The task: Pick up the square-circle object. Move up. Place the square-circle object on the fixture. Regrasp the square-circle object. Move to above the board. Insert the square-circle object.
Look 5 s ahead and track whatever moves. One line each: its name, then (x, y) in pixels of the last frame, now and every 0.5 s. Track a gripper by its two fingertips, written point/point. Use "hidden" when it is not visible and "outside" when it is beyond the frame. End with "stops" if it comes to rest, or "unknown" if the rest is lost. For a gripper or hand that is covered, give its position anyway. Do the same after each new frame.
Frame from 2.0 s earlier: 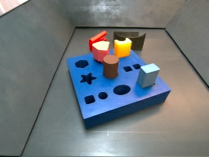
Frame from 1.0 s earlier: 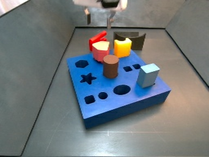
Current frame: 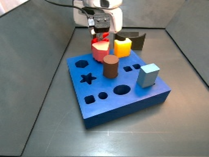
red square-circle peg: (100, 42) (100, 42) (99, 42) (99, 33) (99, 21) (99, 8) (106, 0) (114, 0) (120, 1) (124, 5) (128, 9)
gripper: (101, 45)/(94, 43) (102, 46)/(95, 44) (101, 46)/(94, 44) (101, 37)/(94, 35) (102, 25)/(94, 24) (102, 10)/(93, 9) outside outside (127, 2)/(116, 3) (136, 4)/(126, 5) (139, 4)/(128, 5)

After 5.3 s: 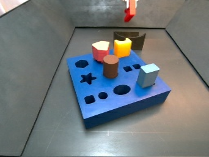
red square-circle peg: (130, 11) (130, 22) (130, 30) stops
gripper: (137, 10)/(127, 11) (135, 29)/(126, 29) (136, 31)/(127, 31) (142, 30)/(122, 29) (146, 14)/(124, 13) (150, 1)/(126, 0) (150, 1)/outside (149, 2)/outside (148, 1)/outside outside outside

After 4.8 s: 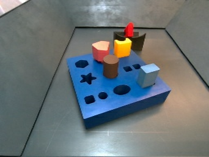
red square-circle peg: (129, 31) (129, 31) (129, 31) (129, 31) (129, 31) (129, 31) (133, 28) (140, 14) (146, 5) (145, 0) (135, 0)
gripper: outside outside (143, 1)/outside (139, 18)/(119, 18) (138, 31)/(119, 31) (138, 35)/(119, 35) (135, 32)/(127, 32) (146, 15)/(137, 14) outside outside outside

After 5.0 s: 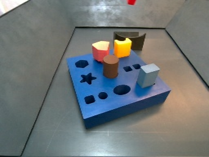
red square-circle peg: (135, 0) (113, 0) (107, 0) (103, 0) (100, 4) (96, 15) (95, 36) (97, 61) (94, 70) (92, 78) (92, 81)
gripper: outside outside outside outside outside outside (102, 37)/(91, 29) (99, 66)/(91, 55) (96, 72)/(90, 62) (93, 83)/(87, 72) (94, 84)/(88, 73)

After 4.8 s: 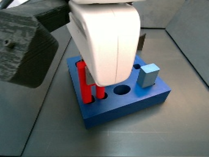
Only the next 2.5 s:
red square-circle peg: (91, 81) (94, 81) (94, 81) (93, 85) (94, 91) (88, 95)
gripper: (94, 84)/(88, 74) (98, 84)/(92, 73) (97, 84)/(91, 73) (95, 89)/(90, 78) (95, 96)/(91, 84) (89, 99)/(86, 88)

